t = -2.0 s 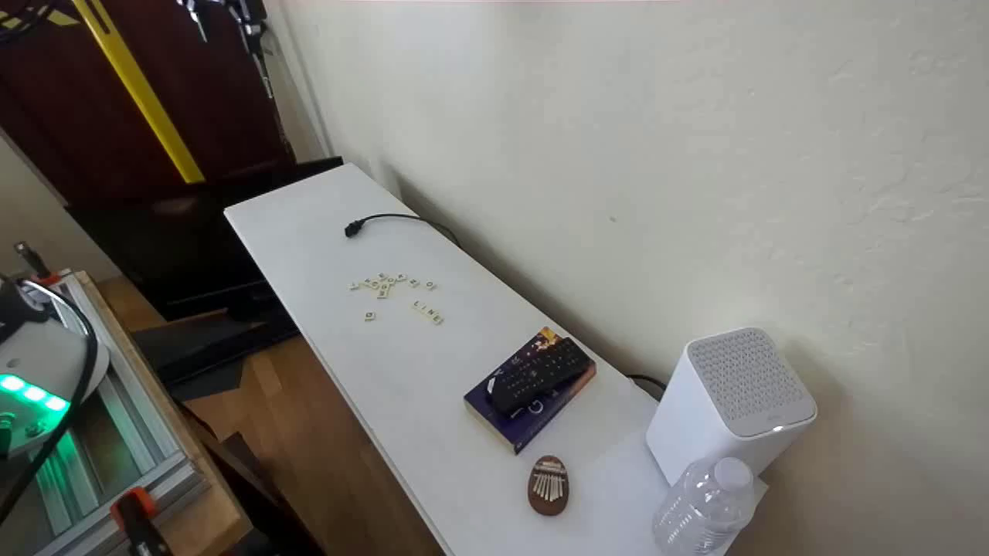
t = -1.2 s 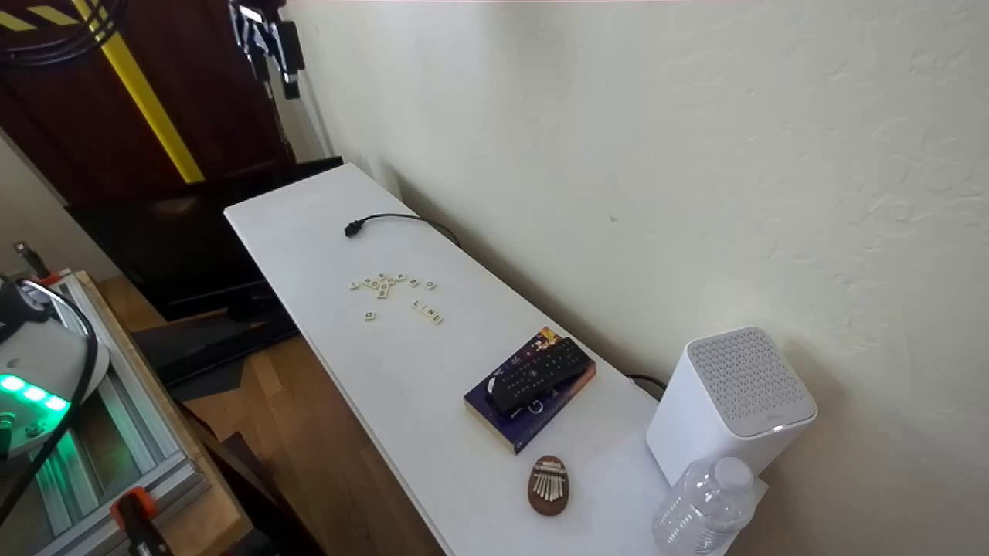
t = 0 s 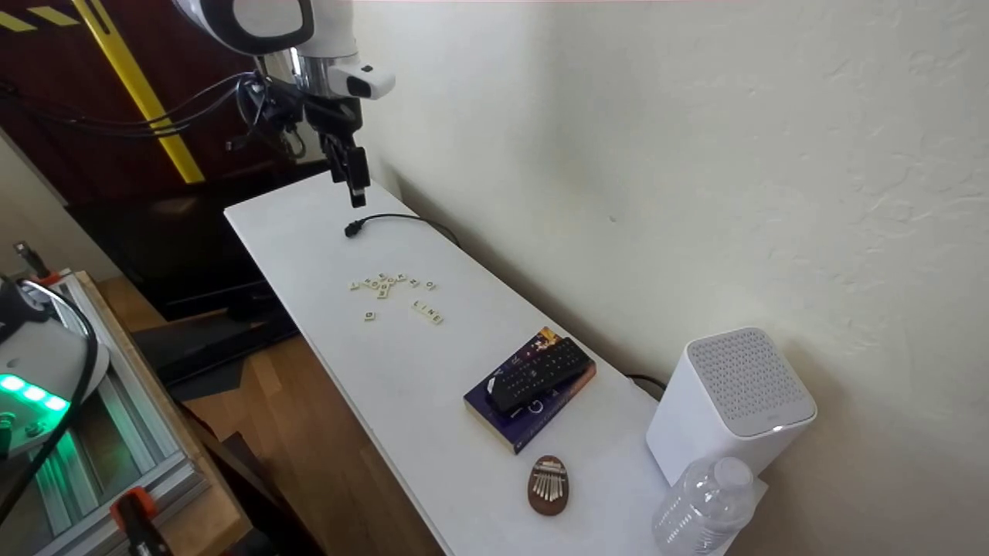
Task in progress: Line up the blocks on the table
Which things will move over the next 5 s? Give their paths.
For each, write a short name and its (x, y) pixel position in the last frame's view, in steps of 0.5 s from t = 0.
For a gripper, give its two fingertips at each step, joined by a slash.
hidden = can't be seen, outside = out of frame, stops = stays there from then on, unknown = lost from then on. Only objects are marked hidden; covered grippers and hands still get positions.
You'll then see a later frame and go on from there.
gripper: (360, 205)/(342, 183) (368, 230)/(354, 203) (367, 232)/(355, 205) (371, 260)/(362, 233) (390, 269)/(380, 242) (396, 281)/(386, 254) (398, 296)/(390, 271) (405, 294)/(402, 285) (411, 298)/(411, 297) stops

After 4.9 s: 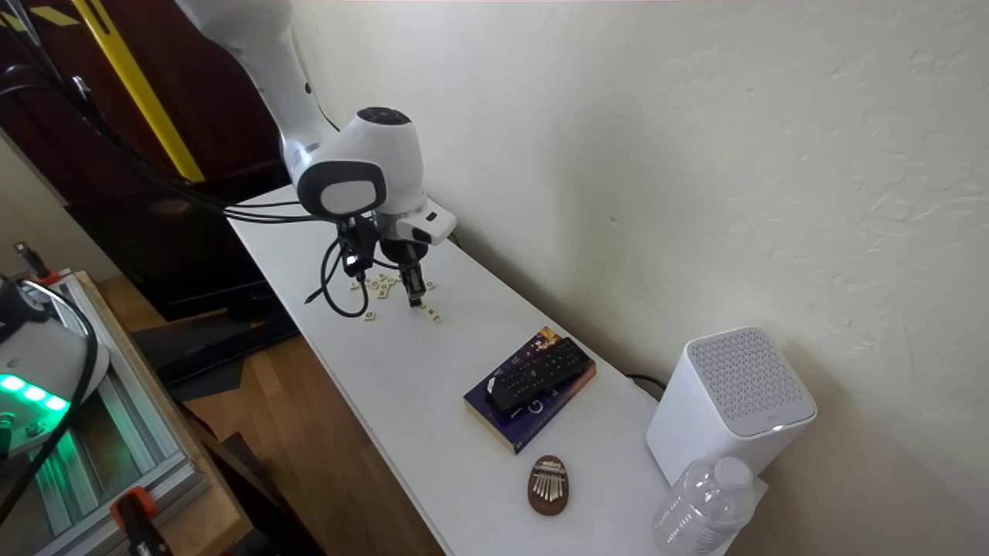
small cream letter tile: (417, 304) (412, 299) (400, 295) (392, 294) stops
gripper: (415, 305)/(415, 305) (412, 301)/(411, 300) (400, 297)/(400, 297) (389, 296)/(389, 295) (386, 289)/(386, 288) (397, 273)/(397, 272) (407, 269)/(407, 269) (411, 275)/(411, 275) (410, 282)/(410, 282) stops

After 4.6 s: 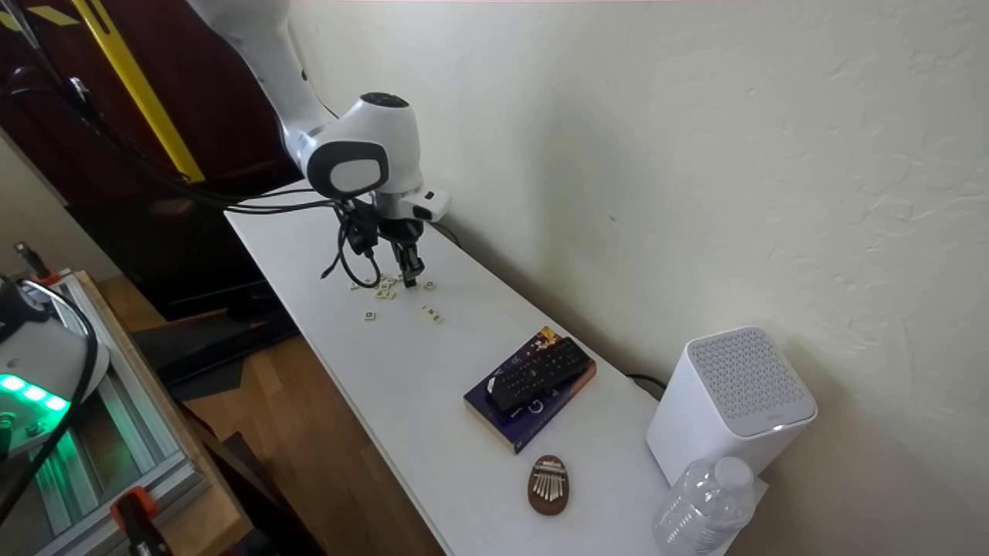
small cream letter tile: (414, 283) (413, 287) (412, 291) (411, 296) (413, 299) stops

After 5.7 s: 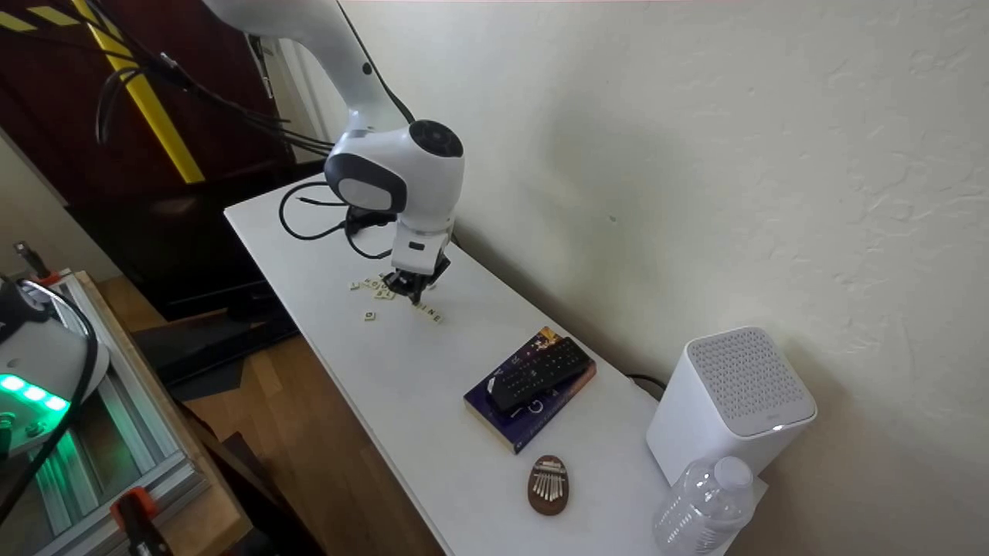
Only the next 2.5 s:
gripper: (413, 302)/(414, 302) (417, 295)/(417, 295) (417, 287)/(417, 287) (409, 288)/(409, 288) (409, 295)/(408, 282) (410, 293)/(401, 263)

